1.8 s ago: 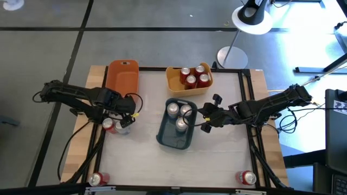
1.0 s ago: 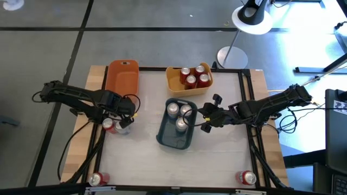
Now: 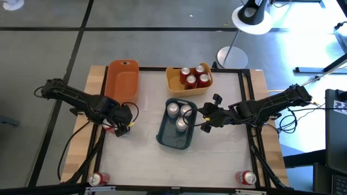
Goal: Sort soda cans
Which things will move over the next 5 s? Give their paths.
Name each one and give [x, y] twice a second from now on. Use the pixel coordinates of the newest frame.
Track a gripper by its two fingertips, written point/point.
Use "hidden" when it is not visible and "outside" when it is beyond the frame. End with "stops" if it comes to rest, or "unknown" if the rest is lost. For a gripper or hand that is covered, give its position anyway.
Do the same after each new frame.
silver and blue soda can: [123, 128] hidden hidden hidden [143, 125] [156, 125] [169, 125] [170, 123] stops
robot's left gripper: [118, 117]/[124, 129] [119, 122]/[124, 134] [121, 124]/[125, 133] [127, 124]/[131, 132] [139, 117]/[141, 127] [153, 118]/[154, 128] [165, 117]/[165, 127] [168, 116]/[169, 126] [170, 114]/[171, 126] [167, 112]/[168, 124] [145, 105]/[147, 117]
robot's right gripper: [198, 110]/[198, 110] [198, 110]/[198, 110] [198, 110]/[198, 110] [198, 111]/[198, 110] [197, 112]/[197, 111] [194, 117]/[195, 117] [201, 122]/[201, 121] [202, 118]/[202, 117] stops

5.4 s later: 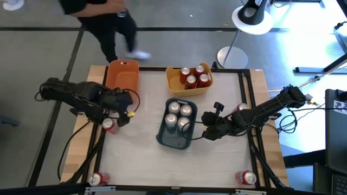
red soda can: [111, 126] [111, 126] [111, 126] [111, 126] [111, 126] hidden hidden hidden hidden [118, 121] [132, 96]
robot's left gripper: [129, 103]/[133, 115] [124, 104]/[127, 116] [113, 105]/[119, 118] [107, 111]/[113, 123] [108, 113]/[112, 127] [108, 115]/[109, 129] [109, 117]/[109, 131] [111, 118]/[111, 131] [108, 121]/[110, 130] [115, 120]/[117, 129] [123, 90]/[128, 99]

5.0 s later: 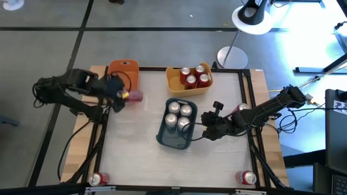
red soda can: [132, 96] [131, 79] [131, 71] stops
robot's left gripper: [123, 90]/[128, 99] [121, 68]/[128, 76] [126, 64]/[132, 71] [129, 67]/[134, 73] [127, 64]/[134, 72] [123, 61]/[131, 71] [122, 53]/[133, 62] [128, 58]/[138, 67] [131, 60]/[140, 69] stops
robot's right gripper: [202, 116]/[202, 115] [202, 114]/[202, 114] [201, 115]/[201, 114] [200, 116]/[200, 116] [200, 118]/[200, 117] [209, 114]/[213, 104] [229, 112]/[234, 101] [236, 109]/[242, 99] [241, 113]/[246, 103] [241, 114]/[248, 105] [241, 115]/[246, 106]

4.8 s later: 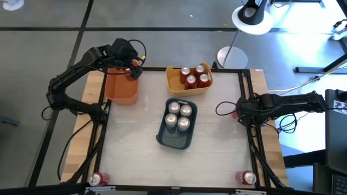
red soda can: [239, 112] [235, 112] [232, 111] [223, 113] [214, 117] [205, 124] [201, 124] [200, 121] [200, 121] hidden hidden
robot's left gripper: [132, 59]/[141, 68] [134, 57]/[143, 67] [134, 57]/[143, 67] [134, 57]/[143, 67] [140, 63]/[147, 74] [145, 72]/[151, 84] [147, 85]/[152, 97] [157, 91]/[161, 104] [171, 98]/[174, 110] [188, 106]/[189, 119] [201, 109]/[201, 122]
robot's right gripper: [241, 115]/[246, 106] [240, 114]/[245, 106] [233, 114]/[237, 107] [226, 116]/[230, 109] [219, 116]/[223, 109] [207, 124]/[209, 117] [204, 126]/[206, 119] [203, 123]/[205, 114] [203, 124]/[205, 113] [208, 127]/[210, 115] [217, 117]/[222, 105]

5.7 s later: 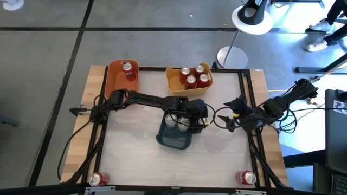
red soda can: hidden hidden [198, 120] [199, 110] [185, 93] [151, 74] [133, 74] [129, 79] [130, 81] stops
robot's left gripper: [204, 115]/[204, 127] [204, 118]/[204, 127] [205, 114]/[205, 123] [206, 104]/[207, 113] [191, 85]/[194, 96] [157, 63]/[163, 72] [132, 58]/[140, 65] [129, 67]/[137, 71] [130, 72]/[138, 75] [129, 73]/[138, 77] [126, 70]/[136, 75]

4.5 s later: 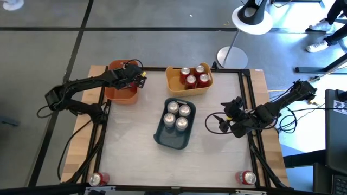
robot's left gripper: [129, 73]/[138, 77] [126, 70]/[136, 75] [136, 68]/[143, 74] [149, 64]/[150, 74] [159, 93]/[157, 107] [158, 112]/[156, 126] [142, 125]/[142, 137] [131, 137]/[133, 149] [124, 136]/[128, 146] [112, 152]/[119, 160] [99, 166]/[109, 173]

